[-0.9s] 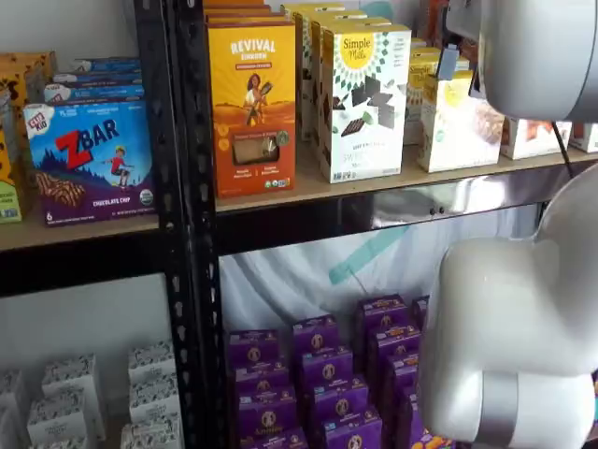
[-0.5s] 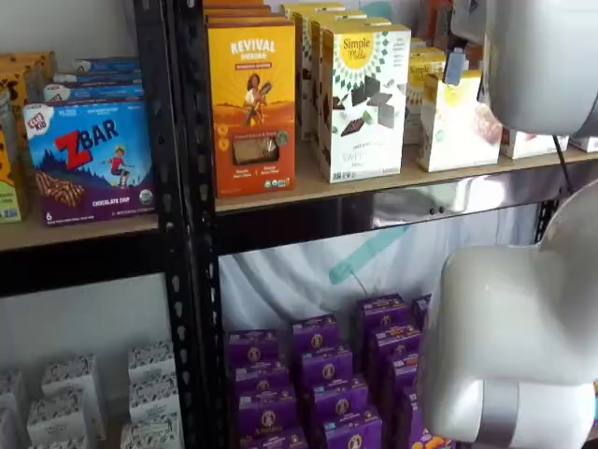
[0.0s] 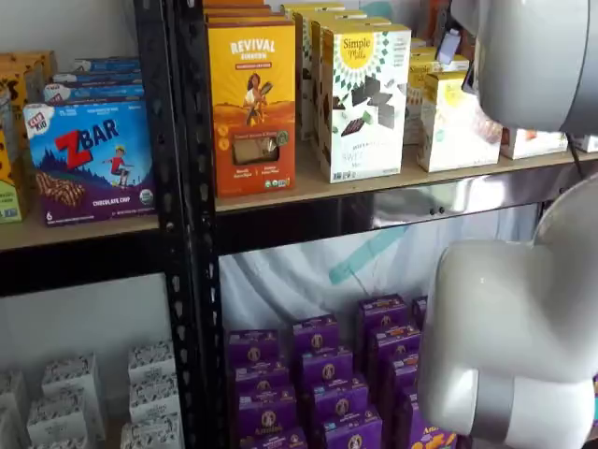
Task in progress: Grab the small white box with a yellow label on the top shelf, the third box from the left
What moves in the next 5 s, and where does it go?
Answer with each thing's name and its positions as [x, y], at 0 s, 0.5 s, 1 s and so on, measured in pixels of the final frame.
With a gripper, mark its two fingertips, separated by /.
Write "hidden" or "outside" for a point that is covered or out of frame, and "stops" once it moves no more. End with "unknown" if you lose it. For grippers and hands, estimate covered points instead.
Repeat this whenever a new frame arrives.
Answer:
robot gripper: [443, 63]/[468, 92] [439, 66]/[464, 98] [443, 75]/[469, 108] [444, 79]/[471, 112] [444, 82]/[469, 114] [446, 87]/[465, 114] [448, 93]/[463, 114] [450, 98]/[462, 113] [453, 98]/[464, 111] [455, 95]/[466, 108] [459, 104]/[470, 117]

